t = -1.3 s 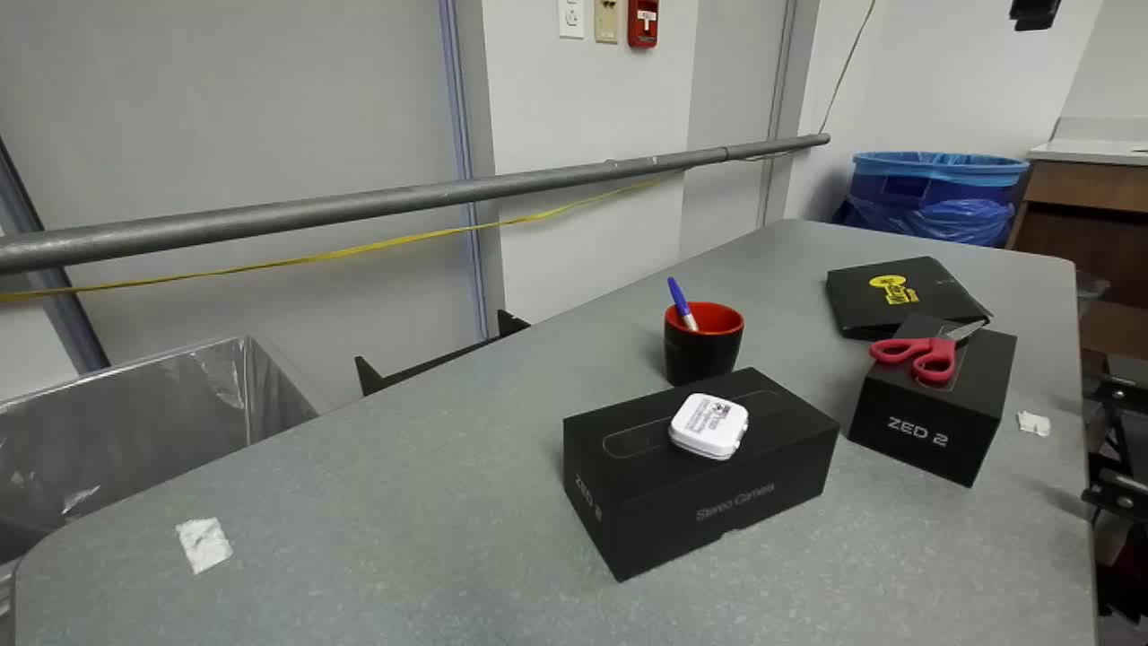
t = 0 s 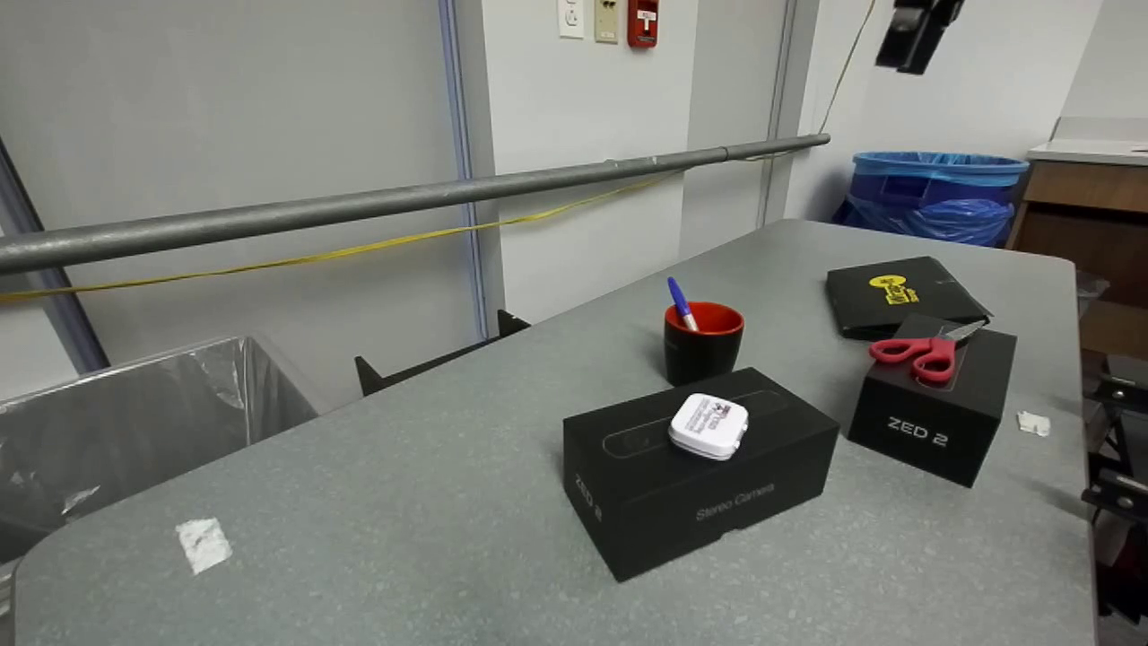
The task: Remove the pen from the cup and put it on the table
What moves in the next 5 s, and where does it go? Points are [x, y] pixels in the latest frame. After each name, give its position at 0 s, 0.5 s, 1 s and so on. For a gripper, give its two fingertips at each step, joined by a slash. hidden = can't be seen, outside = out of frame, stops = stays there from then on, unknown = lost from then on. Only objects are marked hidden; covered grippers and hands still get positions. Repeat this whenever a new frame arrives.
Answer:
pen with blue cap: [691, 323] [691, 323] [691, 323] [691, 323] [691, 323] [691, 323] [691, 323] [690, 324] [690, 325] [703, 281] [736, 221]
gripper: [910, 69]/[890, 65] [822, 150]/[796, 158] [818, 152]/[793, 160] [759, 201]/[731, 217] [711, 242]/[679, 262] [713, 246]/[677, 264] [709, 268]/[667, 286] [693, 292]/[664, 305] [672, 296]/[665, 299] [670, 260]/[663, 262] [726, 163]/[718, 164]

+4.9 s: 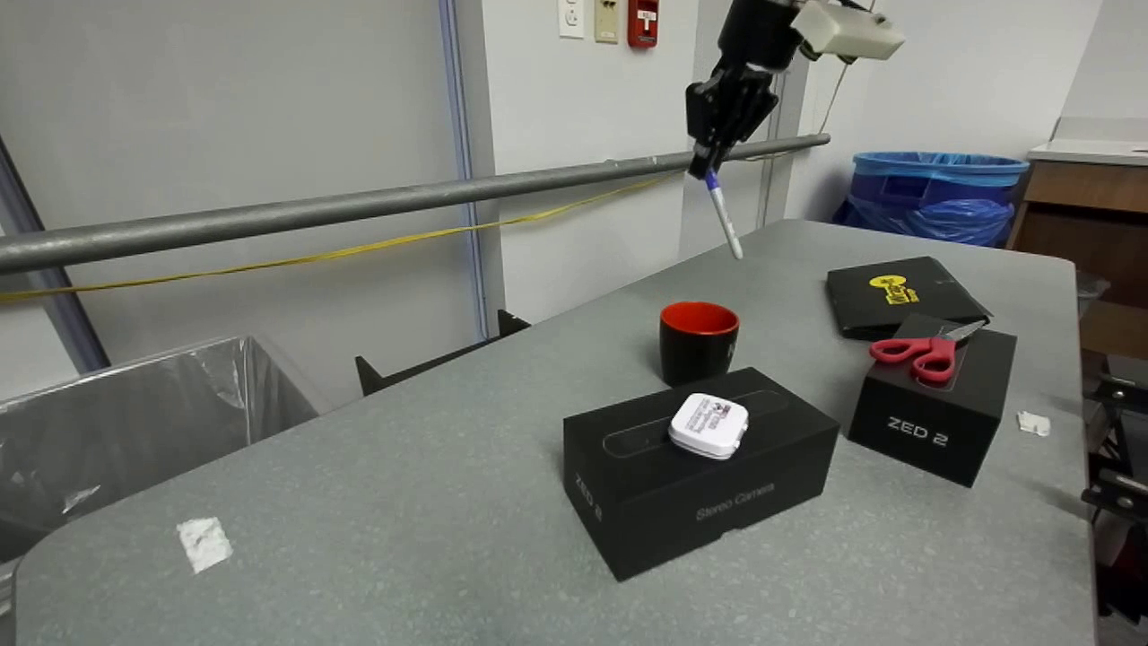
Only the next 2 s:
pen with blue cap: [723, 212] [773, 245] [759, 294] [736, 325] [731, 330]
gripper: [705, 174]/[697, 174] [755, 212]/[748, 214] [735, 272]/[729, 275] [713, 286]/[706, 290] [707, 276]/[679, 290]

